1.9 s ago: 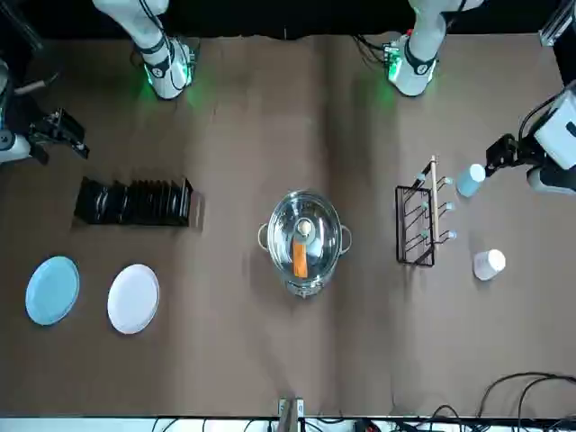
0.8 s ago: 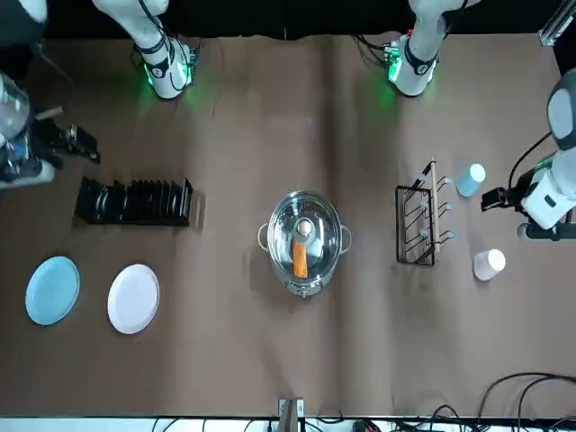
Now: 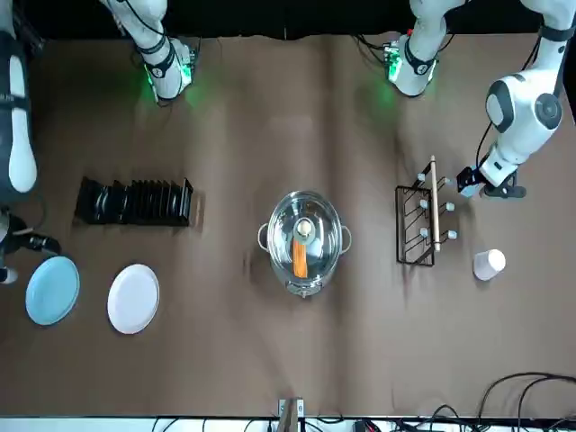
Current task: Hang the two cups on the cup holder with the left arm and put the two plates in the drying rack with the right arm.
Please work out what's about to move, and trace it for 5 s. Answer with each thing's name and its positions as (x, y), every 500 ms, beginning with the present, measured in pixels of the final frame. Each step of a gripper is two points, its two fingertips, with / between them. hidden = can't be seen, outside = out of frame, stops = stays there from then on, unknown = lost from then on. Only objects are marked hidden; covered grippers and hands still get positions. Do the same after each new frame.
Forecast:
light blue cup: (471, 180) (471, 180) (470, 180) (469, 181) (480, 188) (486, 194) (474, 196) (462, 200) (456, 205) (453, 211) (451, 212)
light blue plate: (52, 290) (52, 290) (52, 290) (52, 290) (52, 290) (57, 287) (60, 271) (61, 237) (63, 195) (67, 190) (81, 193)
left gripper: (58, 254)/(59, 246) (46, 264)/(48, 256) (40, 271)/(42, 264) (42, 273)/(45, 266) (43, 274)/(45, 268) (39, 277)/(42, 272) (32, 268)/(34, 262) (36, 238)/(36, 233) (47, 200)/(46, 195) (59, 194)/(56, 189) (78, 196)/(75, 191)
right gripper: (458, 178)/(460, 192) (459, 174)/(461, 187) (460, 172)/(462, 185) (462, 174)/(463, 185) (473, 182)/(474, 191) (479, 190)/(480, 199) (467, 196)/(469, 205) (456, 201)/(459, 210) (450, 207)/(453, 215) (444, 214)/(448, 222) (440, 214)/(443, 222)

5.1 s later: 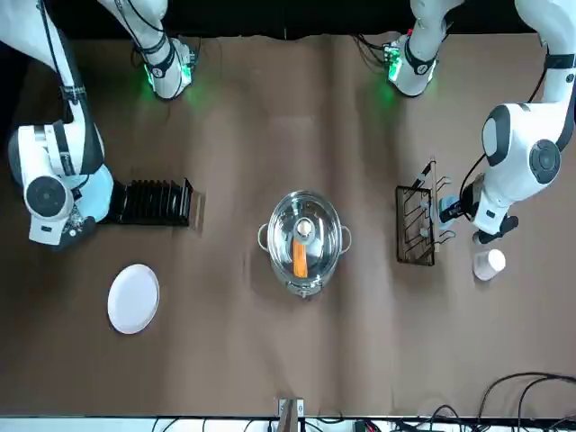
white cup: (489, 265) (489, 265) (489, 265) (489, 265) (489, 265) (488, 261) (487, 255) (485, 249) (472, 244) (459, 240) (456, 239)
white plate: (133, 299) (133, 299) (133, 299) (133, 299) (133, 299) (133, 298) (132, 297) (131, 295) (110, 250) (90, 204) (96, 203)
left gripper: (80, 196)/(77, 191) (86, 200)/(83, 194) (91, 203)/(88, 197) (94, 218)/(91, 210) (109, 260)/(109, 251) (116, 283)/(118, 274) (113, 286)/(115, 279) (109, 289)/(112, 283) (90, 249)/(91, 243) (73, 209)/(72, 202) (87, 207)/(85, 201)
right gripper: (439, 214)/(443, 222) (459, 221)/(462, 231) (480, 228)/(481, 240) (487, 237)/(489, 250) (482, 244)/(484, 257) (478, 244)/(480, 257) (476, 241)/(479, 252) (474, 239)/(477, 248) (461, 236)/(464, 245) (448, 234)/(452, 242) (445, 233)/(448, 241)

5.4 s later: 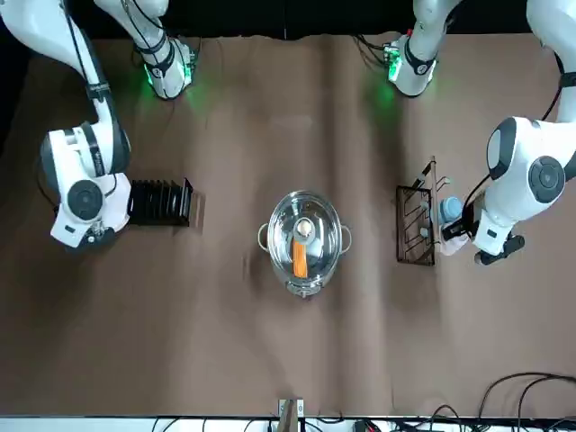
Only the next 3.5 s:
white plate: (102, 202) (106, 199) (110, 197) stops
left gripper: (99, 205)/(96, 200) (104, 205)/(101, 199) (109, 204)/(106, 198) (111, 204)/(108, 197) (108, 204)/(106, 193) (105, 204)/(104, 189) (103, 185)/(103, 167) (100, 168)/(98, 151)
right gripper: (442, 232)/(445, 240) (444, 236)/(448, 244) (445, 239)/(450, 248) (450, 233)/(454, 245) (459, 209)/(463, 225) (468, 185)/(472, 205) (467, 152)/(470, 173) (466, 154)/(469, 174)

